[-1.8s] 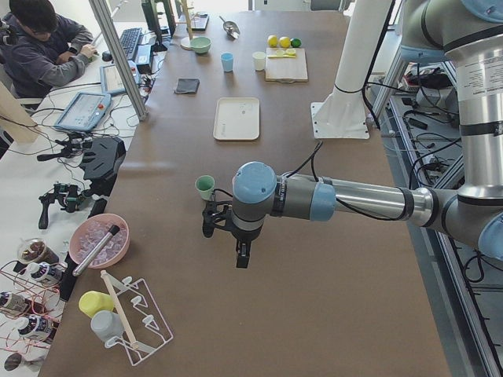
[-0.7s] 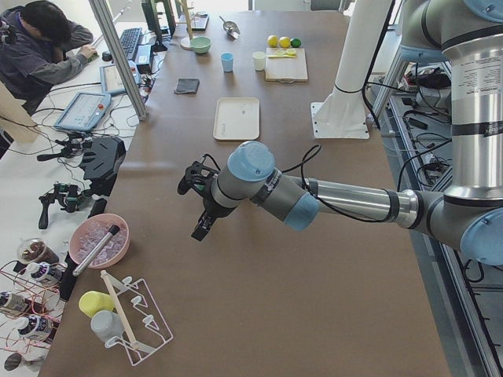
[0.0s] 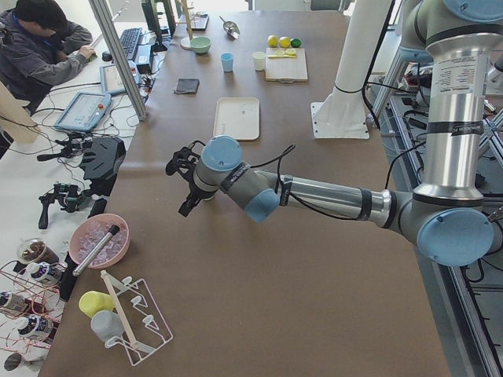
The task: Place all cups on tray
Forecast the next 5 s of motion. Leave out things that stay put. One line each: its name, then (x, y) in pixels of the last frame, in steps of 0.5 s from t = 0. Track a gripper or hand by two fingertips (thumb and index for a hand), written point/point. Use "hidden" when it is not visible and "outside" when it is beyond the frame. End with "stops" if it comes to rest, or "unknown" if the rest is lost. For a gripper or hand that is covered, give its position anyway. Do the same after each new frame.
green cup: (205, 188) (205, 188) (206, 188) (207, 188) (208, 167) (209, 142) (216, 126) (224, 118) (223, 122) (221, 125) (220, 127)
hand on the right: (90, 48)/(97, 53) (90, 49)/(96, 53) (89, 47)/(96, 51) (89, 46)/(96, 48) (81, 47)/(87, 49) (72, 49)/(77, 51) (68, 50)/(73, 51) (68, 50)/(72, 51) outside outside outside
robot's left gripper: (186, 211)/(203, 190) (188, 191)/(197, 171) (190, 194)/(198, 175) (195, 200)/(202, 184) (202, 192)/(204, 188) (202, 152)/(203, 152) (215, 127)/(215, 126) (224, 123)/(224, 122) (230, 127)/(230, 127) (224, 129)/(225, 129) (217, 133)/(218, 131)
robot's right gripper: (246, 1)/outside (235, 21)/(237, 15) (234, 32)/(235, 25) (235, 34)/(236, 27) (235, 37)/(236, 30) (230, 42)/(231, 36) (227, 51)/(229, 44) (227, 57)/(228, 51) (226, 56)/(226, 55) (221, 54)/(221, 53) (222, 63)/(222, 62)

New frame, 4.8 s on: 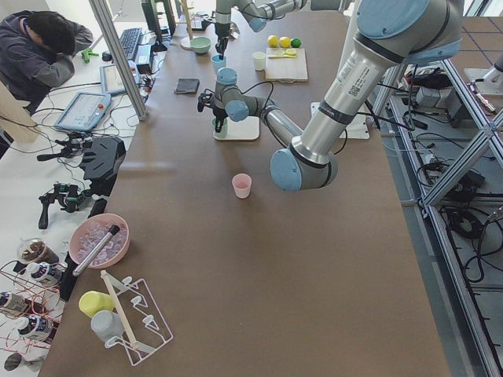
pink cup: (242, 185) (242, 185) (242, 185) (242, 185) (242, 185) (242, 185) (242, 185) (241, 174) (238, 149) (238, 131) (241, 120)
blue cup: (219, 64) (224, 75) (229, 86) (231, 94) (233, 103) (233, 103) (233, 103) (233, 103) hidden hidden hidden
robot's left gripper: (218, 132)/(219, 131) (216, 132)/(218, 123) (207, 135)/(212, 120) (211, 160)/(219, 144) (223, 185)/(232, 168) (224, 196)/(233, 179) (235, 198)/(241, 182) (243, 194)/(245, 188) (238, 161)/(238, 161) (234, 131)/(234, 131) (240, 120)/(240, 120)
robot's right gripper: (221, 58)/(221, 58) (224, 70)/(224, 70) (232, 83)/(232, 83) (235, 95)/(236, 95) (231, 98)/(236, 92) (226, 77)/(233, 70) (236, 55)/(241, 47) (247, 47)/(250, 38) (251, 48)/(253, 39) (253, 53)/(254, 45) (256, 54)/(257, 47)

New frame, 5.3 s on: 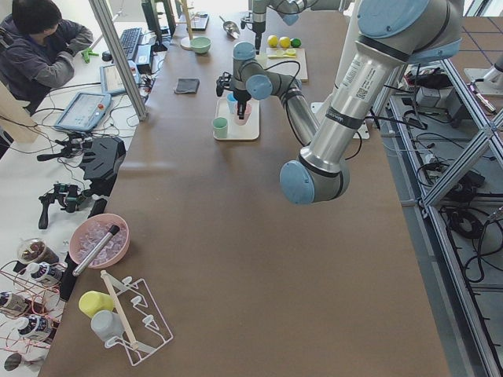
pink cup: (242, 114) (245, 114) (248, 114) (250, 114) (249, 118) (245, 121) (241, 123) stops
cream cup: (259, 60) hidden hidden hidden (248, 62) (247, 66) hidden hidden hidden hidden (246, 97)
robot's left gripper: (241, 119)/(242, 119) (242, 118)/(242, 118) (243, 117)/(243, 117) (250, 119)/(250, 119) (249, 124)/(249, 124) (243, 127)/(243, 126) (235, 125)/(236, 115) (232, 122)/(234, 107) (232, 123)/(234, 107) (231, 122)/(234, 107) (229, 127)/(233, 112)
robot's right gripper: (257, 54)/(258, 47) (259, 54)/(260, 47) (261, 58)/(262, 53) (258, 57)/(258, 57) (249, 59)/(249, 58) (250, 64)/(250, 64) (254, 76)/(254, 75) (250, 84)/(250, 83) (248, 89)/(249, 89) (241, 85)/(244, 80) (231, 57)/(234, 49)

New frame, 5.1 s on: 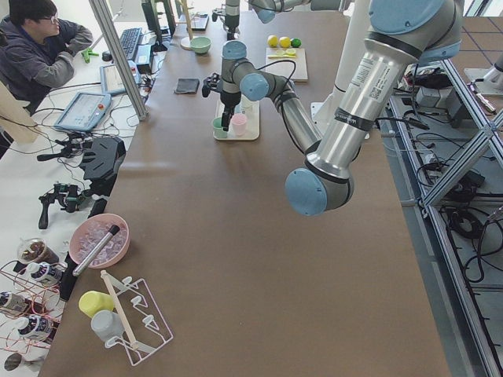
robot's left gripper: (226, 131)/(231, 116) (210, 172)/(219, 155) (215, 250)/(222, 225) (225, 276)/(229, 247) (229, 279)/(232, 250) (233, 278)/(236, 249) (239, 282)/(241, 252) stops
robot's right gripper: (230, 51)/(232, 42) (239, 24)/(238, 17) (257, 9)/(256, 2) stops

